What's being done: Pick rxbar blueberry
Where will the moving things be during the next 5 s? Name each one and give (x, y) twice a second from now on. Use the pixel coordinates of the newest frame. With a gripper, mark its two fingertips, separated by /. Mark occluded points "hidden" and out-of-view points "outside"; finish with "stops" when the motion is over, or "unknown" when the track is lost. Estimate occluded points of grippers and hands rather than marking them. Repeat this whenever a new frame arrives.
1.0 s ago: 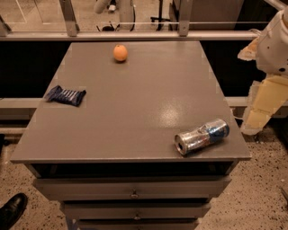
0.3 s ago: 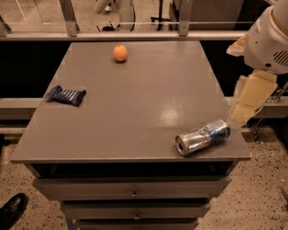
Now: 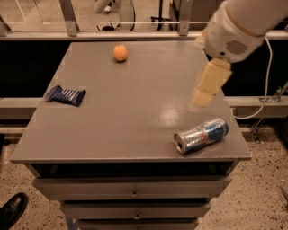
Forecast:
dark blue snack bar: (66, 96) (66, 96) (66, 96) (66, 96) (66, 96) (66, 96) (66, 96) (66, 96) (65, 96) (63, 100) (62, 102)
robot gripper: (195, 109)/(196, 43) (152, 97)/(158, 40) (143, 100)/(152, 44) (114, 97)/(129, 48) (83, 97)/(101, 51) (57, 105)/(74, 62) (54, 111)/(70, 72) (56, 112)/(71, 80) (56, 110)/(69, 84) (57, 108)/(65, 94) (57, 107)/(63, 97)

